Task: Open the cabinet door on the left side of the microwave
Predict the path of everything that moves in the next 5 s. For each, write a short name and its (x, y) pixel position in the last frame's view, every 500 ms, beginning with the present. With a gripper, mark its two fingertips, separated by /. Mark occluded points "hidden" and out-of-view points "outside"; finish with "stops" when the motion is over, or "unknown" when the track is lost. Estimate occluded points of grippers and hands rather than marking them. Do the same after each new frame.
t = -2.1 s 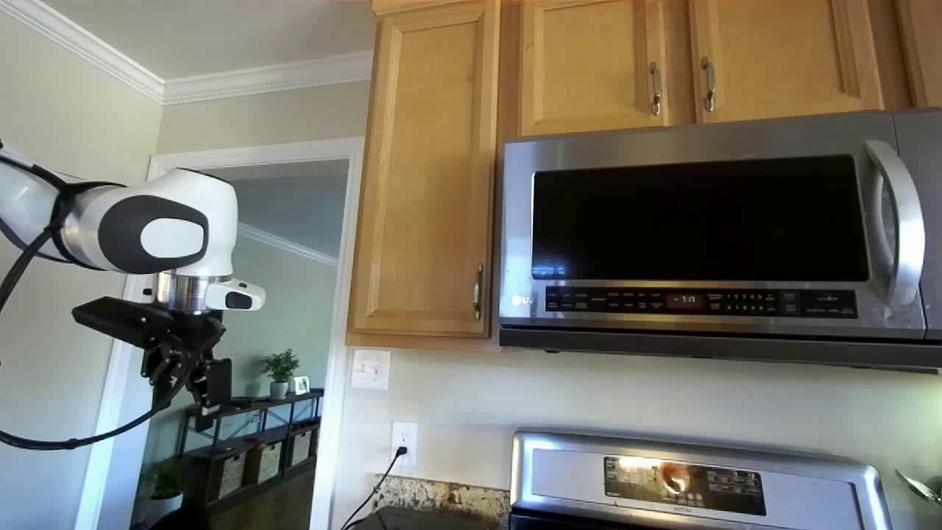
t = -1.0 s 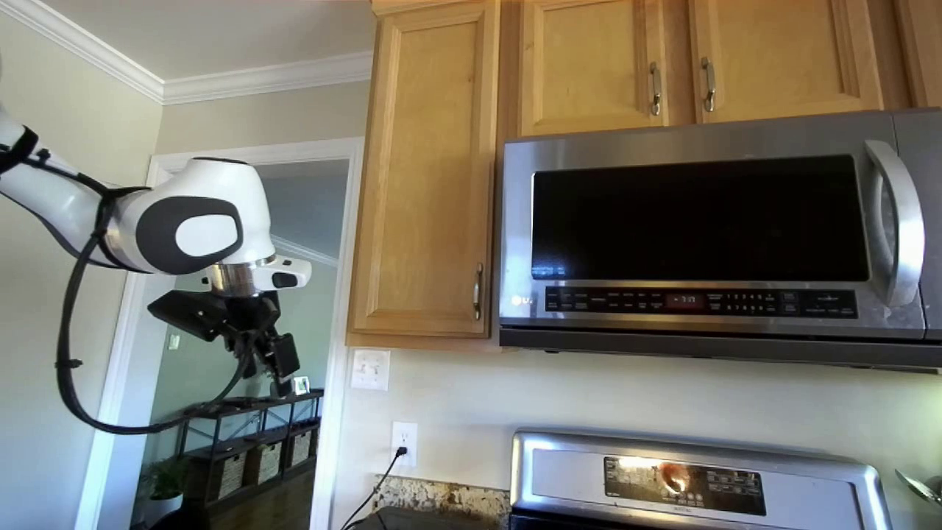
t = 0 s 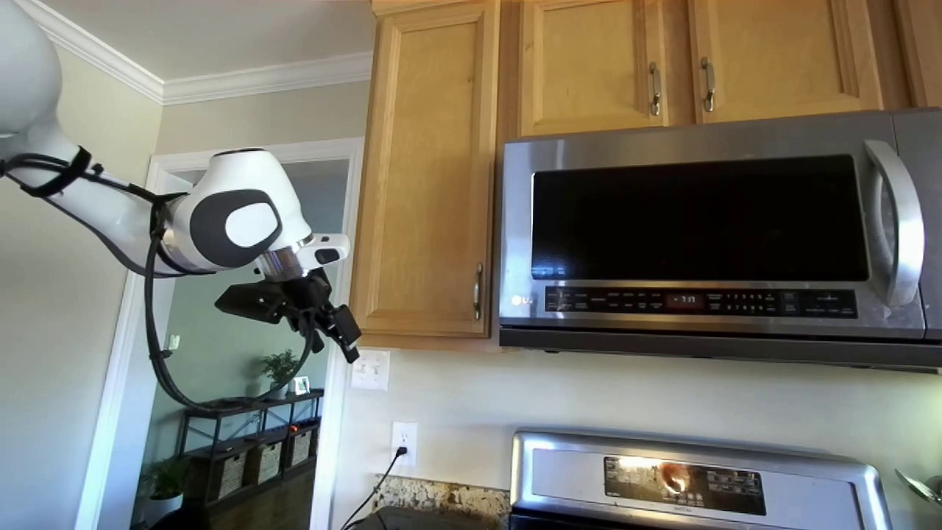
gripper: (354, 359)/(321, 350) (406, 310)/(372, 309) (424, 299)/(390, 299) (432, 294)/(398, 294) (467, 275)/(434, 277) (486, 274)/(453, 277) (492, 272)/(460, 274) (488, 282)/(470, 282) (480, 282)/(475, 282) stops

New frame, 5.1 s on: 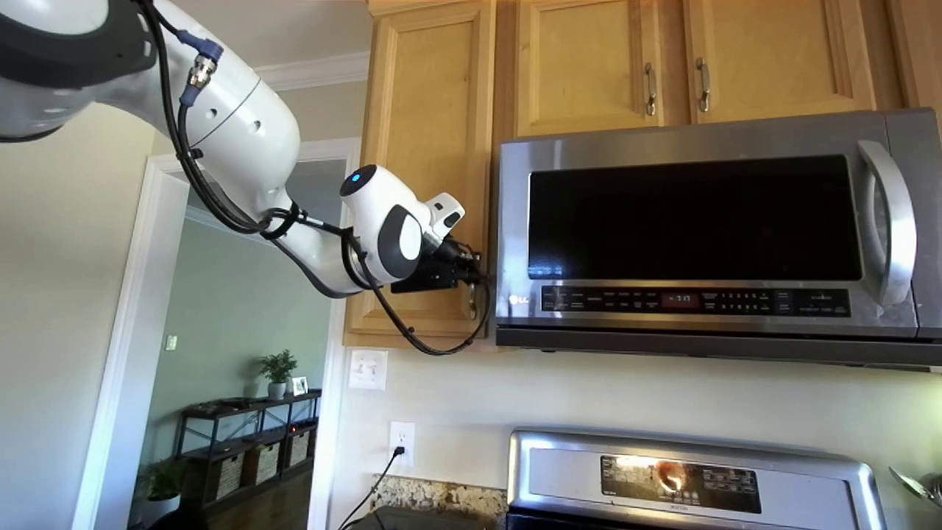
tall wooden cabinet door: (424, 163) (411, 157) (399, 150) (387, 146) (377, 145) stops
gripper: (476, 282)/(470, 282) (466, 278)/(461, 279) (429, 269)/(422, 269) (345, 267)/(327, 268) (321, 282)/(276, 284) (351, 287)/(301, 288) (359, 295)/(309, 297) (350, 289)/(299, 293) (357, 268)/(307, 272) (354, 263)/(303, 268) (334, 242)/(278, 247)

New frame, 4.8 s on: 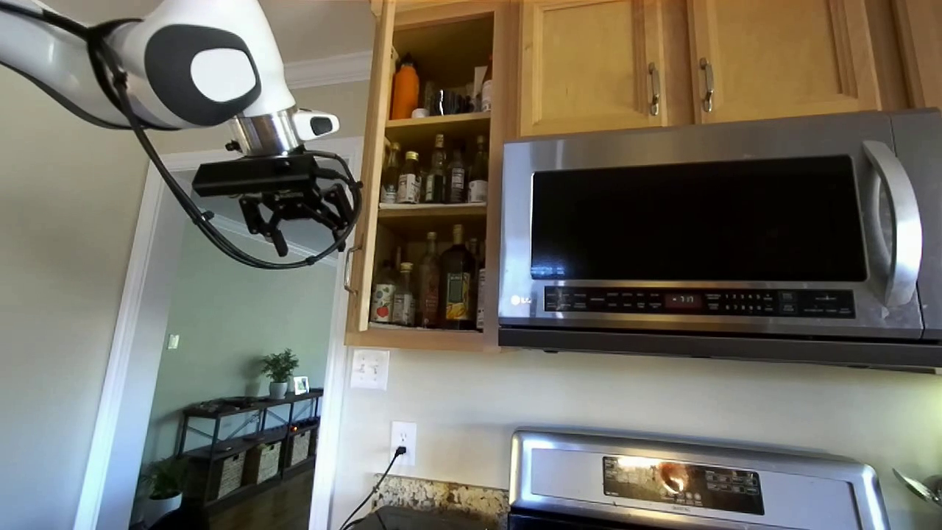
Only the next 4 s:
tall wooden cabinet door: (375, 144) (375, 144) (375, 144) (376, 144) (380, 144) (377, 144) (352, 144) (335, 146) (325, 147)
gripper: (342, 249)/(289, 254) (341, 223)/(284, 229) (404, 172)/(345, 184) (424, 204)/(368, 213) (430, 257)/(382, 266) (427, 257)/(378, 265) (399, 226)/(347, 235) (399, 216)/(346, 224) (380, 253)/(330, 256)

